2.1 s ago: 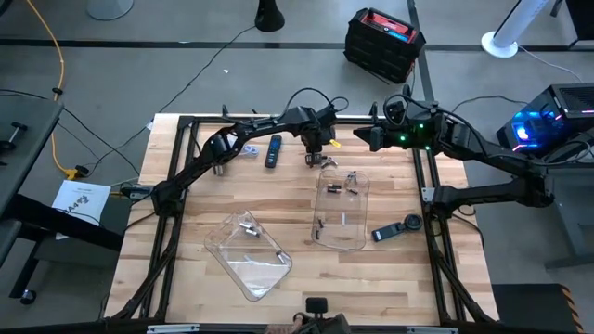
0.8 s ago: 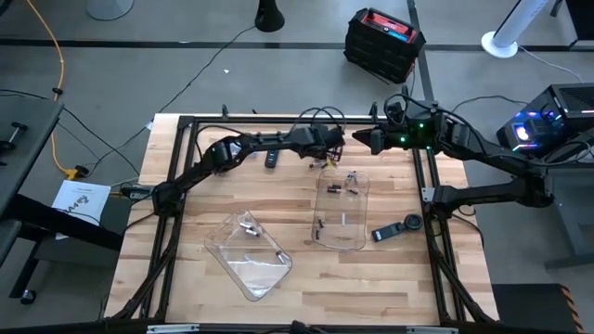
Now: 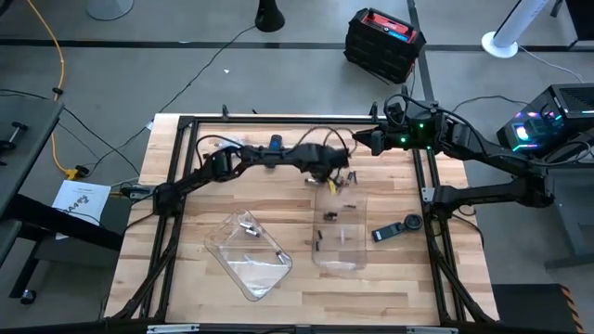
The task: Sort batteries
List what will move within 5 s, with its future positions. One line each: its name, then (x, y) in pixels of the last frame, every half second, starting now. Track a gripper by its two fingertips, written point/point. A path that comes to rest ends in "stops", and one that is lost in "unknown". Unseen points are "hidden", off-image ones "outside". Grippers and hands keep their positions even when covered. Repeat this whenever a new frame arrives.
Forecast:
black battery: (314, 178) (309, 192) (303, 199) (298, 204) (298, 206) (305, 207) (316, 208) (327, 210) (328, 221) (333, 220) (336, 219)
silver battery: (312, 181) (306, 197) (303, 209) (299, 216) (298, 218) hidden hidden hidden (298, 219) stops
robot's left gripper: (323, 176)/(323, 176) (313, 159)/(313, 159) (282, 179)/(282, 179) (287, 191)/(287, 194) (297, 198)/(291, 207) (295, 205)/(294, 207) (296, 183)/(296, 185) (323, 204)/(322, 206) (307, 188)/(303, 202) (280, 163)/(284, 175) (268, 144)/(273, 156)
robot's right gripper: (353, 136)/(356, 135) (353, 137)/(356, 135) (349, 151)/(354, 149) (321, 164)/(324, 161) (337, 150)/(340, 147) (339, 151)/(342, 148) (355, 140)/(357, 138) (359, 137)/(361, 134) (357, 139)/(359, 137) (351, 170)/(357, 168) (342, 178)/(349, 178)

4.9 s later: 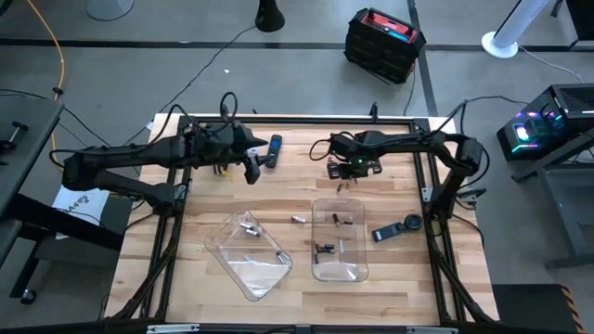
black battery: (349, 178) (349, 178) hidden hidden hidden (339, 246) (341, 245) (343, 243) (343, 243) (343, 243) hidden
robot's left gripper: (268, 143)/(274, 156) (263, 148)/(268, 161) (259, 139)/(265, 153) (241, 123)/(248, 136) (246, 127)/(253, 136) (264, 135)/(270, 143) (268, 144)/(275, 155) (262, 147)/(268, 160) (240, 125)/(247, 138) (240, 125)/(249, 136) (250, 129)/(258, 138)
robot's right gripper: (345, 179)/(351, 178) (346, 176)/(353, 177) (345, 184)/(349, 185) (347, 172)/(348, 171) (344, 236)/(348, 232) (344, 188)/(355, 183) (334, 182)/(344, 182) (338, 191)/(345, 191) (350, 174)/(351, 174) (327, 220)/(327, 220) (334, 241)/(340, 233)

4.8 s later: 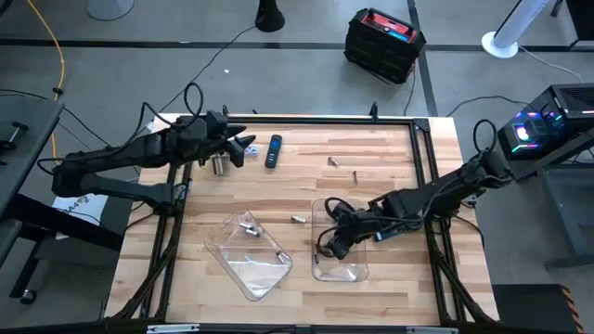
thin silver battery: (355, 177) (355, 177) (355, 177) hidden hidden (266, 235) (266, 238) (264, 242) stops
robot's left gripper: (246, 127)/(255, 136) (254, 131)/(262, 139) (267, 141)/(275, 150) (270, 145)/(279, 153) (250, 126)/(258, 135) (245, 122)/(254, 131) (246, 122)/(255, 131) (245, 122)/(254, 131) (244, 121)/(253, 130) (244, 121)/(253, 129) (237, 118)/(248, 127)
robot's right gripper: (332, 243)/(335, 240) (349, 178)/(361, 172) (351, 175)/(362, 175) (362, 180)/(364, 180) (361, 176)/(361, 176) (287, 207)/(287, 207) (260, 239)/(260, 237) (276, 227)/(276, 214) (330, 165)/(339, 158) (327, 168)/(336, 162) (334, 174)/(335, 173)

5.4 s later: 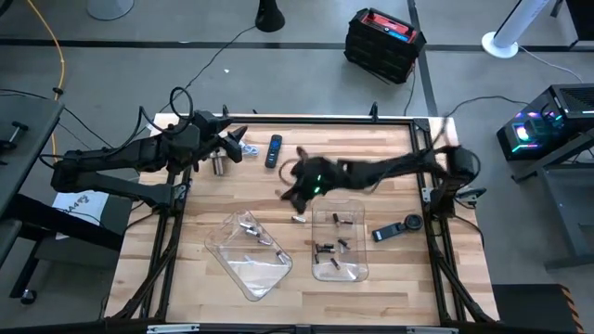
black battery: (336, 219) (336, 219) (336, 219) (340, 219) (346, 219) stops
silver battery: (298, 219) hidden (298, 219) (298, 219) hidden hidden hidden hidden (272, 271) (276, 280) (268, 273)
black battery: (343, 243) (343, 243) (343, 243) (347, 244) (353, 243) (357, 240) (361, 237) stops
thin silver battery: hidden hidden (259, 252) (259, 252) (259, 252) (259, 252) (259, 252) (257, 254) (249, 259) (249, 259) (244, 251)
robot's left gripper: (236, 117)/(247, 126) (236, 118)/(247, 125) (236, 118)/(247, 125) (237, 118)/(248, 125) (237, 118)/(248, 125) (237, 118)/(248, 125) (237, 111)/(244, 119) (243, 129)/(249, 138) (248, 150)/(253, 162) (247, 231)/(248, 232) (237, 232)/(237, 232)
robot's right gripper: (283, 199)/(283, 199) (258, 242)/(259, 238) (285, 216)/(289, 204) (307, 216)/(311, 204) (297, 223)/(301, 212) (298, 222)/(302, 213) (286, 207)/(286, 206) (257, 247)/(257, 245) (268, 245)/(268, 230) (312, 172)/(312, 171) (335, 161)/(335, 160)

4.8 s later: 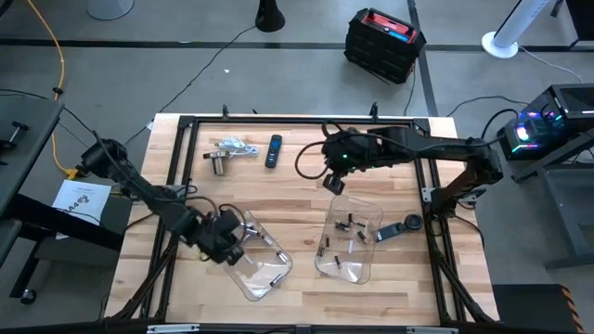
clear plastic tray: (349, 239) (349, 239) (349, 239) (349, 239) (346, 231) (336, 210) (333, 205) stops
clear plastic tray: (248, 255) (237, 236) (241, 223) (245, 209) stops
black battery: (350, 219) (350, 219) hidden hidden (347, 210) (336, 193) (333, 189) stops
silver battery: (276, 280) (257, 263) (261, 248) (265, 234) stops
black battery: (362, 237) (362, 237) (362, 237) (362, 237) (358, 230) (348, 209) (346, 204) stops
small dark battery: (337, 262) (337, 262) (337, 262) (337, 262) (335, 254) (327, 235) (326, 230) stops
thin silver battery: (266, 240) (251, 221) (256, 208) (262, 196) stops
thin silver battery: (249, 259) (237, 240) (241, 228) (245, 216) stops
robot's left gripper: (239, 242)/(239, 242) (241, 202)/(241, 202) (263, 178)/(263, 178) (270, 184)/(270, 184) (258, 183)/(258, 183) (266, 198)/(266, 198) (256, 181)/(256, 181) (249, 181)/(249, 181) (245, 177)/(245, 177) (245, 176)/(245, 176) (240, 181)/(240, 181)
robot's right gripper: (326, 164)/(326, 164) (346, 161)/(346, 161) (356, 171)/(356, 171) (358, 205)/(358, 205) (333, 203)/(333, 203) (321, 175)/(321, 175) (319, 169)/(319, 169) (352, 153)/(352, 153) (358, 175)/(358, 175) (350, 177)/(350, 177) (354, 185)/(354, 185)

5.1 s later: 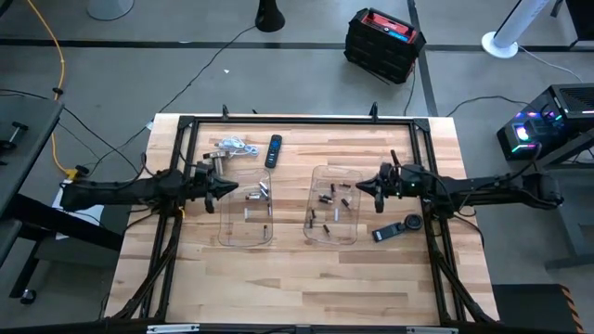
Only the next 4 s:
robot's right gripper: (356, 186)/(356, 186) (361, 186)/(361, 186) (383, 172)/(383, 172) (379, 176)/(379, 176) (376, 179)/(376, 179) stops

